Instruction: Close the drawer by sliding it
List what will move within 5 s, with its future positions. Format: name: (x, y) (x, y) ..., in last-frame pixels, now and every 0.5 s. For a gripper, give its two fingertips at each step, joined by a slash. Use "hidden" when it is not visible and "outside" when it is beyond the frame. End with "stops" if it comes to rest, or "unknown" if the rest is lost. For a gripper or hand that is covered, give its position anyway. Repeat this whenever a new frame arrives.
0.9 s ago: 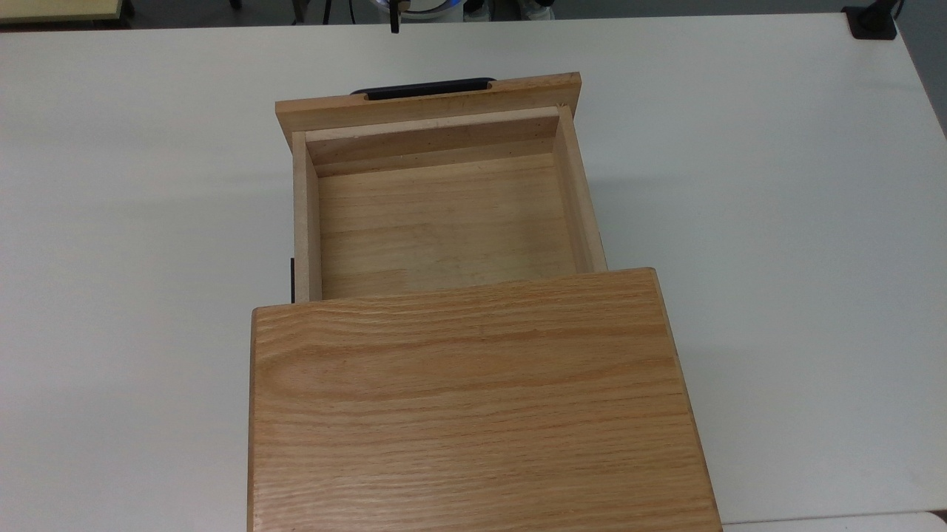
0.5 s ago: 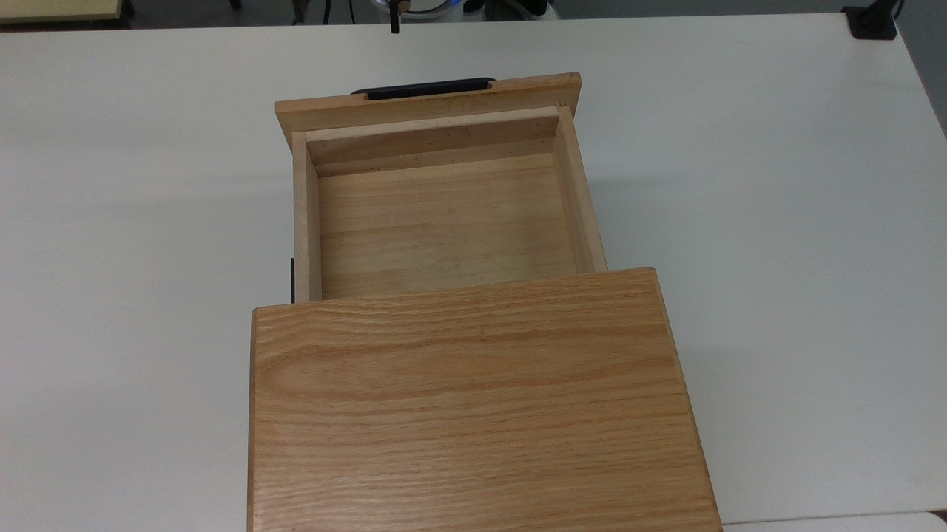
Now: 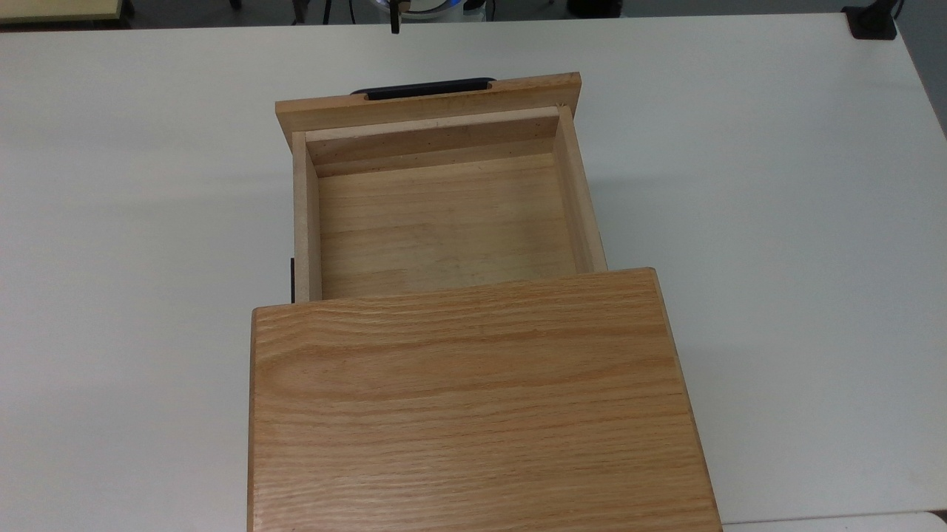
wooden drawer with black handle: (442, 205) (442, 205) (442, 205) (442, 205) (443, 212) (446, 245) (452, 305) (459, 359) (465, 404) stops
gripper: (310, 20)/(395, 29) (311, 21)/(396, 25) (325, 39)/(390, 31) (405, 51)/(406, 51) (432, 94)/(433, 94) (433, 133)/(434, 134) (429, 191)/(430, 191) (419, 241)/(420, 241) (402, 284)/(403, 284) (402, 289)/(402, 289) (393, 231)/(393, 231)

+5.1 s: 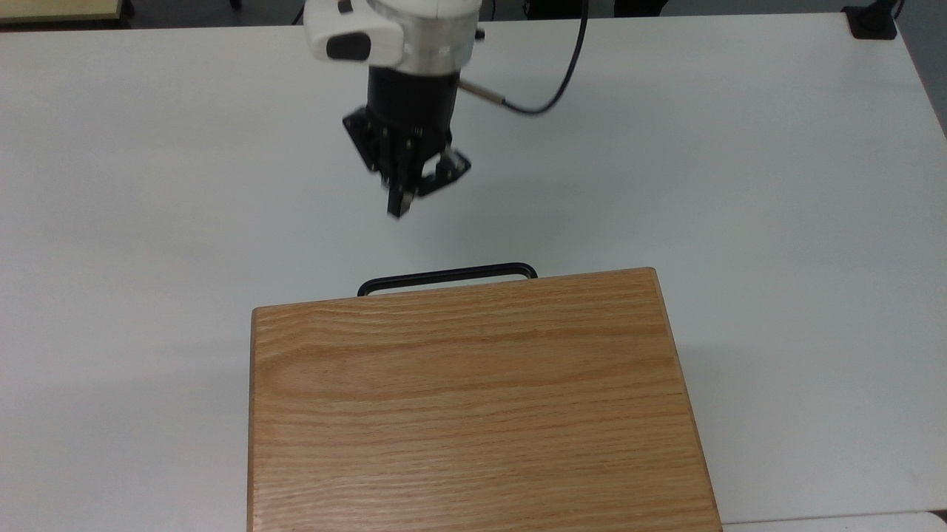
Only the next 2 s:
gripper: (397, 214)/(397, 215) (419, 83)/(420, 83) (380, 27)/(385, 28) (282, 25)/(341, 21) (283, 14)/(368, 22)

